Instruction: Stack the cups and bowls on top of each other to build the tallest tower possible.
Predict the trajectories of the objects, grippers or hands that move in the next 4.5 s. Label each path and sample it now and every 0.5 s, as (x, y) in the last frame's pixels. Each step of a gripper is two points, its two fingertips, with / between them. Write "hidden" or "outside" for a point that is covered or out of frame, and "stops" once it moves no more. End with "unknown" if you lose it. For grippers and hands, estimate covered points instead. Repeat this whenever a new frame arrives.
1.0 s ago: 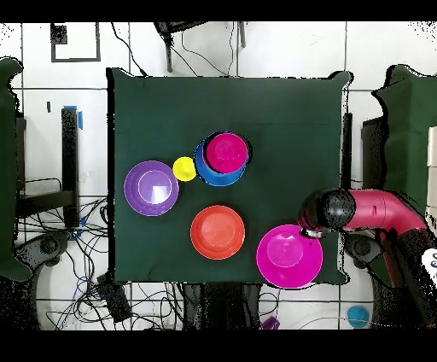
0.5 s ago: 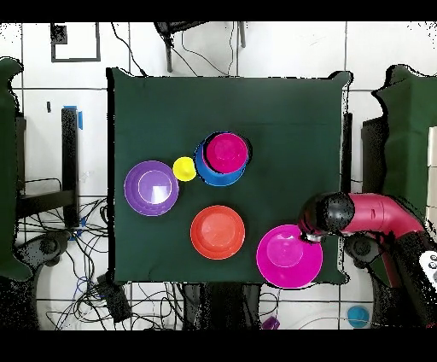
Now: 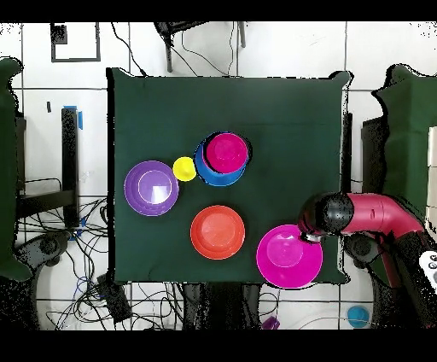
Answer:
gripper: (304, 237)/(305, 224) (302, 237)/(304, 224) (293, 232)/(296, 219) (271, 220)/(276, 206) (246, 215)/(252, 201) (233, 219)/(239, 205) (205, 211)/(212, 197) (166, 210)/(173, 197) (156, 222)/(164, 211) (157, 225)/(164, 213)

